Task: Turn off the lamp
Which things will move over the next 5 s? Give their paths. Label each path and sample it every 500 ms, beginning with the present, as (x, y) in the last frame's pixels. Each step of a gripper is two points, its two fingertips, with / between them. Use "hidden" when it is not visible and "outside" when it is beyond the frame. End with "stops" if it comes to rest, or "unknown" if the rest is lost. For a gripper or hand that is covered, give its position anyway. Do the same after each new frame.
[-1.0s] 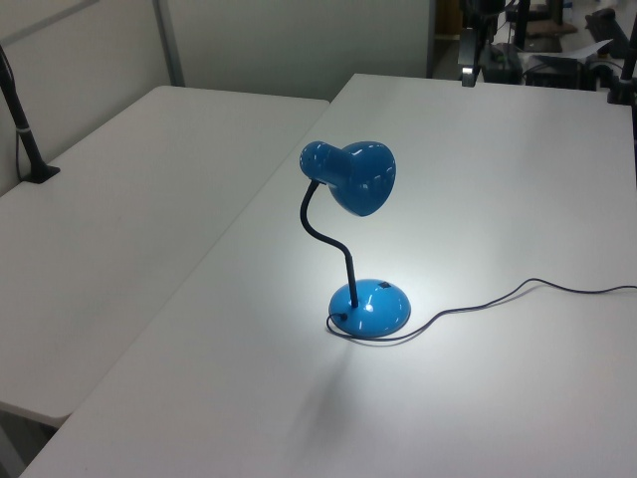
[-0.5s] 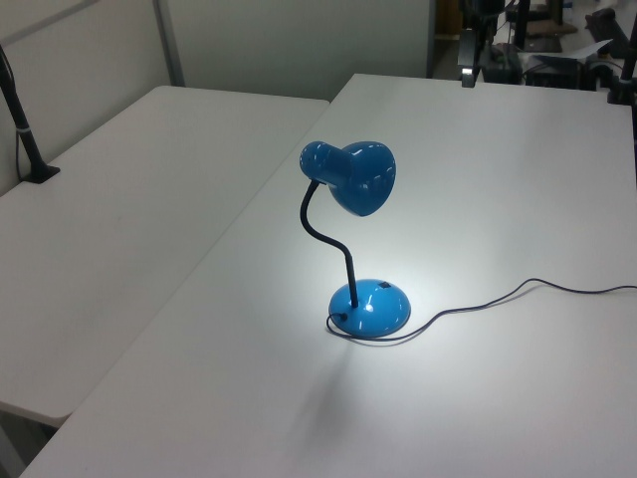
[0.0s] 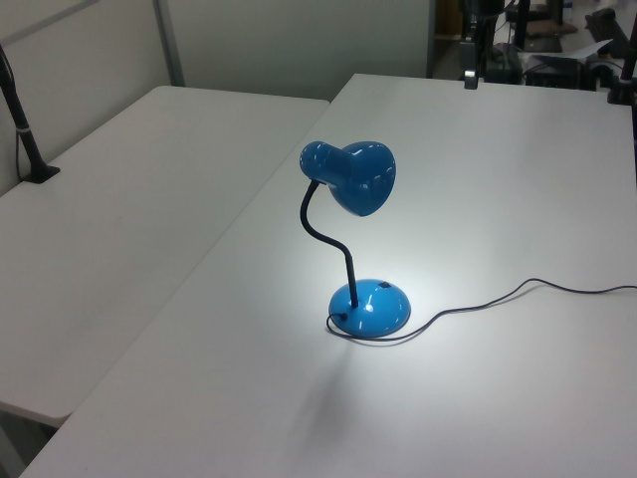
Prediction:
gripper: (479, 76)/(471, 88) (474, 84)/(474, 84) (464, 100)/(464, 100) (424, 181)/(424, 182) (405, 230)/(405, 230) (390, 263)/(390, 263) (386, 275)/(386, 275) (387, 279)/(387, 279) (387, 282)/(387, 282) (383, 271)/(383, 272) (385, 279)/(385, 279)

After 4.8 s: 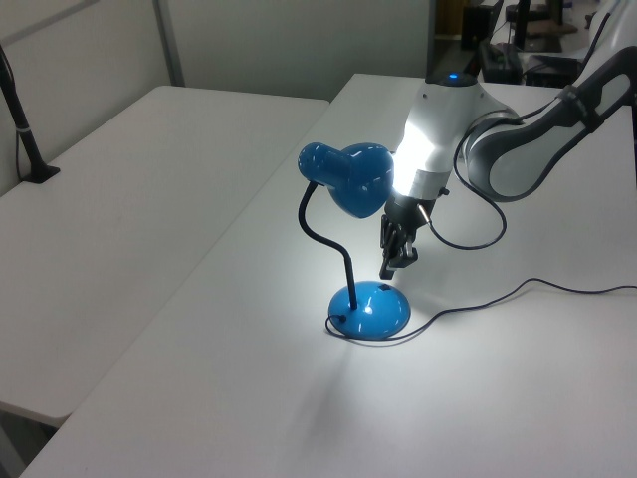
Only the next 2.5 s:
gripper: (384, 277)/(384, 277) (386, 283)/(387, 283) (387, 284)/(387, 284) (410, 275)/(410, 275) (430, 188)/(430, 188) (472, 107)/(472, 108)

